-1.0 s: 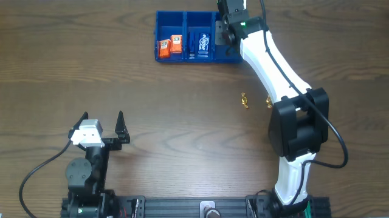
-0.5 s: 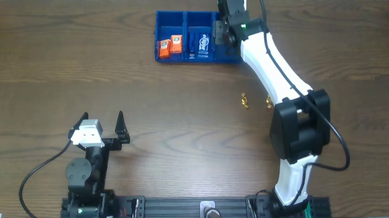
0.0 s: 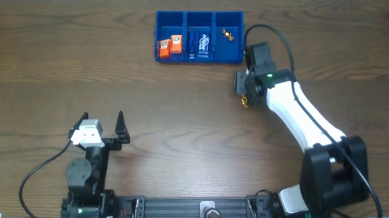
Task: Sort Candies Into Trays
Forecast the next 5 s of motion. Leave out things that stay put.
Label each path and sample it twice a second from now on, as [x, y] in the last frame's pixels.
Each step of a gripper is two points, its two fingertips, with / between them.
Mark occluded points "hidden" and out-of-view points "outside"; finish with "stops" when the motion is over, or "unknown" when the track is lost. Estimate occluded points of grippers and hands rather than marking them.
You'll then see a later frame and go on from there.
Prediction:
gold wrapped candy: [244, 101] hidden hidden hidden hidden hidden hidden [222, 51] [224, 56] stops
robot's right gripper: [237, 81]/[256, 82] [236, 95]/[252, 96] [240, 98]/[250, 98] [242, 97]/[246, 97] [220, 69]/[224, 68] [226, 17]/[230, 17] [225, 27]/[229, 27] [219, 27]/[234, 28] [252, 55]/[268, 57] [261, 93]/[276, 96] [264, 97]/[277, 99]

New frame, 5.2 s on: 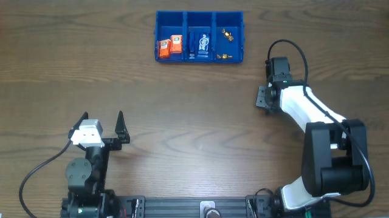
gold wrapped candy: hidden hidden hidden [252, 23] hidden hidden [230, 42] stops
robot's right gripper: [265, 97]/[277, 99] [268, 97]/[272, 98] [249, 76]/[253, 76] [236, 14]/[241, 14] [223, 23]/[232, 24] [229, 18]/[257, 17] [272, 91]/[308, 93] [267, 104]/[300, 104] [271, 107]/[303, 110] stops

